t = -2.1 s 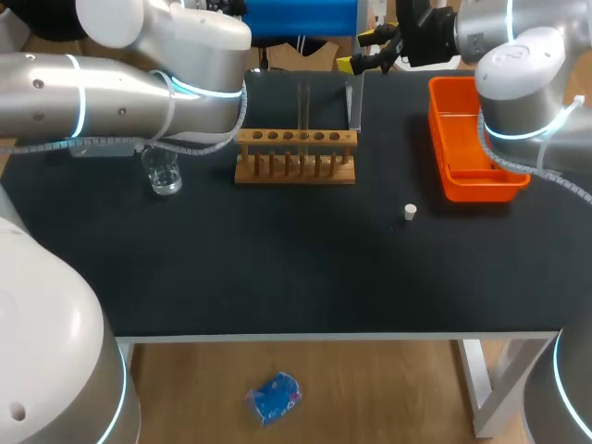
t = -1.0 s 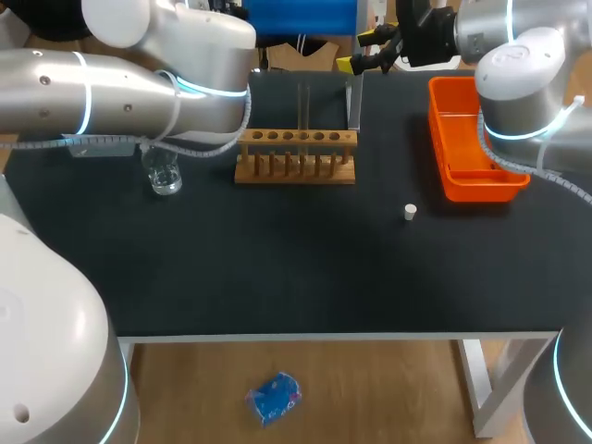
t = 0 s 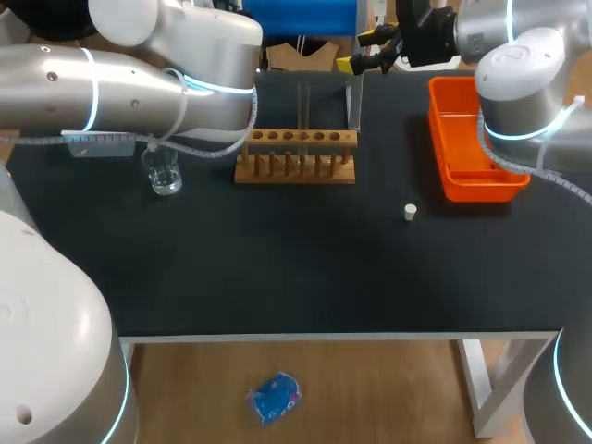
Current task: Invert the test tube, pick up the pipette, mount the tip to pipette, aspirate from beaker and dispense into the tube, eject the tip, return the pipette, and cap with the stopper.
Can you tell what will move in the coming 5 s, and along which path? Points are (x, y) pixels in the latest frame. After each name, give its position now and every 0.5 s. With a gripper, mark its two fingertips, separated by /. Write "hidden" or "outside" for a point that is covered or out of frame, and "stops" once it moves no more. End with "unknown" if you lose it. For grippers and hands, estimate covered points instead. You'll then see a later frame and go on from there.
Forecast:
robot's left gripper: (231, 16)/(243, 17) (229, 17)/(246, 17) (219, 19)/(255, 20) (218, 25)/(260, 27) (226, 29)/(269, 35) (239, 38)/(276, 58) (244, 49)/(268, 80) (256, 55)/(266, 85) (263, 59)/(264, 82) (260, 51)/(265, 75) (264, 59)/(275, 86)
robot's right gripper: (335, 64)/(353, 43) (335, 64)/(353, 43) (335, 64)/(353, 43) (335, 64)/(354, 43) (335, 64)/(354, 43) (335, 64)/(354, 43) (338, 66)/(356, 43) (367, 103)/(377, 74) (386, 113)/(395, 82) (386, 113)/(395, 82) (388, 116)/(397, 87)

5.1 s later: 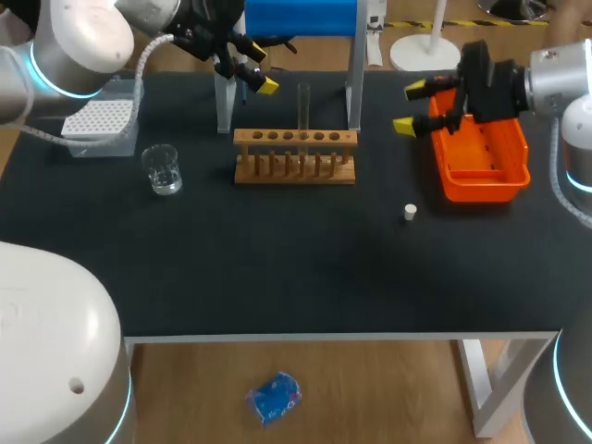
robot's left gripper: (266, 59)/(276, 86) (273, 65)/(283, 93) (276, 74)/(287, 102) stops
robot's right gripper: (392, 124)/(402, 96) (421, 170)/(433, 141) (439, 199)/(449, 167) (440, 198)/(450, 167) (440, 200)/(450, 168) (434, 216)/(448, 187) (419, 226)/(436, 197) (411, 225)/(425, 201) (406, 223)/(418, 205) (402, 218)/(411, 203) (400, 215)/(408, 202)

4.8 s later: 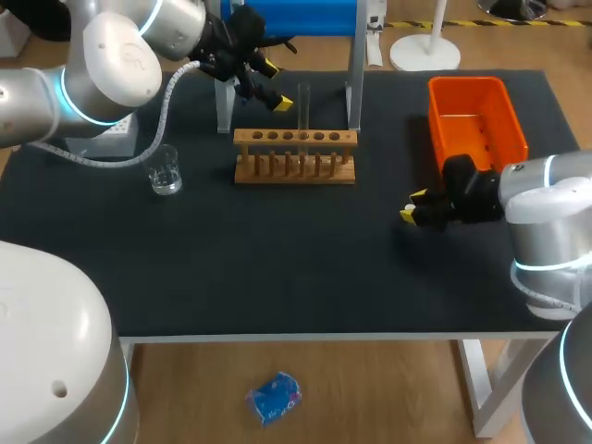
small white stopper: (410, 212) (410, 212) (410, 211) (410, 206) (404, 171) (399, 136) (381, 114) (360, 96) (342, 84) (328, 82) (315, 80)
robot's right gripper: (400, 215)/(408, 202) (400, 214)/(407, 203) (402, 211)/(405, 206) (403, 205)/(406, 199) (400, 184)/(402, 178) (398, 135)/(398, 129) (359, 102)/(359, 96) (339, 85)/(339, 79) (338, 86)/(338, 80) (317, 76)/(316, 69) (300, 77)/(299, 71)

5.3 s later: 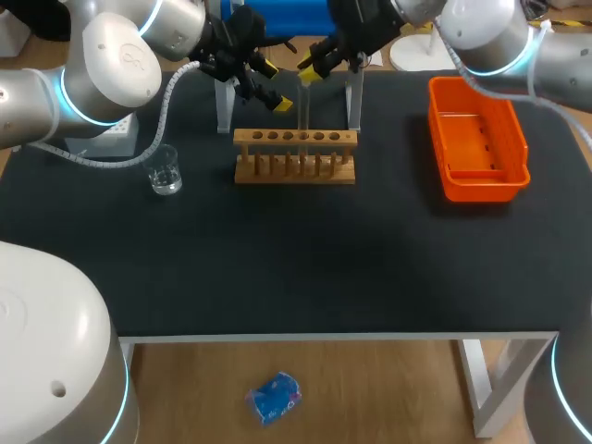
robot's right gripper: (298, 79)/(297, 73) (298, 82)/(297, 76) (297, 82)/(296, 76) (297, 86)/(296, 80) (298, 89)/(297, 83) (298, 92)/(297, 86) (298, 93)/(297, 88) (299, 105)/(296, 85) (302, 103)/(297, 73) (299, 83)/(296, 62) (299, 72)/(299, 71)

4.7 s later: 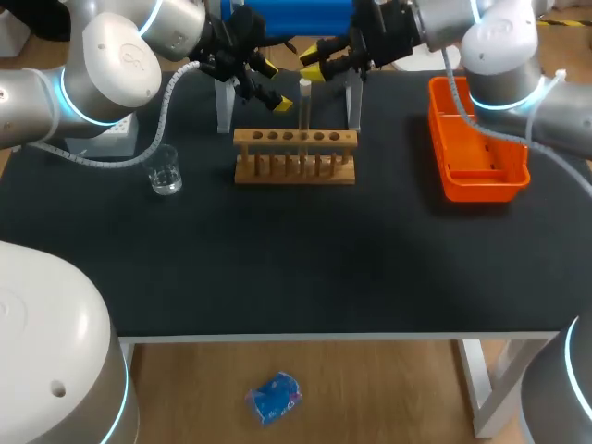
robot's right gripper: (299, 76)/(297, 64) (299, 72)/(299, 72) (300, 72)/(299, 72) (299, 74)/(299, 74) (297, 77)/(297, 77) (295, 78)/(295, 78) (295, 79)/(295, 79) (295, 81)/(295, 80) (294, 80)/(294, 80) (296, 74)/(296, 74) (300, 67)/(300, 67)

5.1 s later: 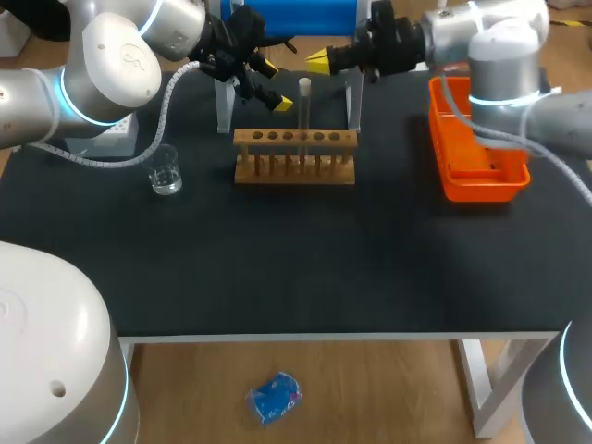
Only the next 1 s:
robot's right gripper: (305, 65)/(305, 65) (337, 79)/(335, 68) (354, 109)/(352, 78)

